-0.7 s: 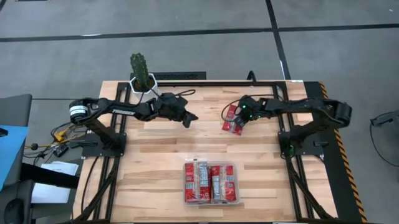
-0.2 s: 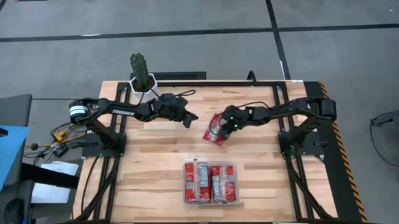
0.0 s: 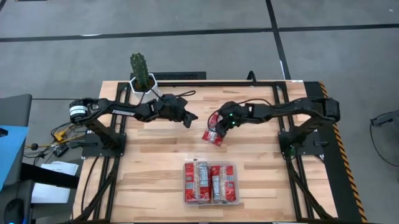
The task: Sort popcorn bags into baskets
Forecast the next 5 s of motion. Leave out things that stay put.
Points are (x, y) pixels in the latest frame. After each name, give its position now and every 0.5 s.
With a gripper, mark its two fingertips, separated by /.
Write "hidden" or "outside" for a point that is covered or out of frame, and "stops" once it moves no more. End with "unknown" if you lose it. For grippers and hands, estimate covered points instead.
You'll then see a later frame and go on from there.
red popcorn bag: (216, 129) (217, 130) (221, 130) (224, 134) (224, 136) (224, 137) (224, 136) (225, 138) (226, 137) (228, 166) (226, 184)
robot's left gripper: (196, 115)/(198, 117) (207, 124)/(211, 128) (211, 130)/(216, 136) (214, 139)/(214, 139) (214, 137)/(214, 137) (217, 138)/(217, 138) (218, 136)/(218, 136) (219, 139)/(219, 139) (206, 140)/(207, 146) (186, 121)/(187, 128) (182, 120)/(184, 127)
robot's right gripper: (214, 128)/(216, 125) (232, 125)/(234, 122) (237, 127)/(239, 124) (238, 124)/(240, 121) (246, 116)/(250, 112) (239, 122)/(242, 115) (232, 125)/(233, 120) (229, 134)/(229, 131) (231, 132)/(231, 132) (233, 160)/(232, 159) (231, 176)/(230, 175)

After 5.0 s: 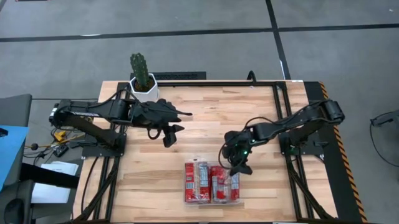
robot's left gripper: (182, 120)/(184, 127) (182, 120)/(184, 127) (181, 121)/(183, 128) (185, 124)/(186, 131) (186, 124)/(185, 132) (160, 126)/(156, 133) (155, 131)/(152, 137) (157, 132)/(155, 137) stops
robot's right gripper: (231, 176)/(230, 175) (227, 177)/(227, 176) (225, 175)/(224, 169) (225, 152)/(223, 147) (255, 127)/(250, 118) (267, 136)/(262, 128) (250, 135)/(248, 127) (247, 135)/(246, 128) (246, 138)/(246, 131) stops

